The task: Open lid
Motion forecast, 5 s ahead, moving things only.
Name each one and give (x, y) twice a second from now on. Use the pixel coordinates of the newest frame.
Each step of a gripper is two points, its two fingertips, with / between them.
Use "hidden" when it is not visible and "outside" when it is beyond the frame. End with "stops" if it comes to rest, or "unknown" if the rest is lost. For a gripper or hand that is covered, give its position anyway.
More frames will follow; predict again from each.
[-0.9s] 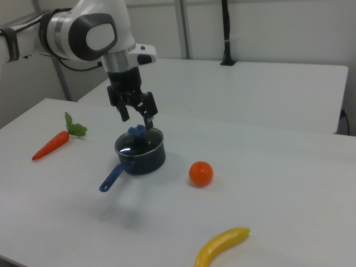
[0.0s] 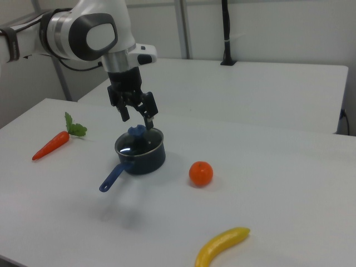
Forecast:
glass lid with blue knob: (139, 141) (139, 141) (139, 141) (139, 141) (139, 141) (139, 141) (139, 141) (139, 141) (140, 140) (142, 137) (147, 142)
gripper: (149, 128)/(128, 120) (151, 128)/(129, 121) (151, 128)/(129, 121) (152, 125)/(130, 118) (144, 116)/(127, 106) (145, 125)/(136, 110) (142, 132)/(134, 119) (140, 139)/(133, 126) (142, 138)/(134, 125) (140, 138)/(135, 129) (148, 129)/(143, 121)

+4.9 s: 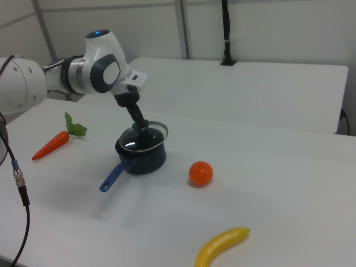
glass lid with blue knob: (144, 136) (158, 161) (172, 186) (179, 200) (179, 204) (180, 209) stops
gripper: (144, 133)/(140, 124) (159, 137)/(152, 128) (179, 182)/(170, 171) (184, 197)/(174, 186) (182, 204)/(173, 194) (184, 205)/(172, 193) (186, 193)/(169, 177) (155, 148)/(136, 135) (144, 146)/(126, 135) (146, 146)/(128, 134) (148, 137)/(126, 127)

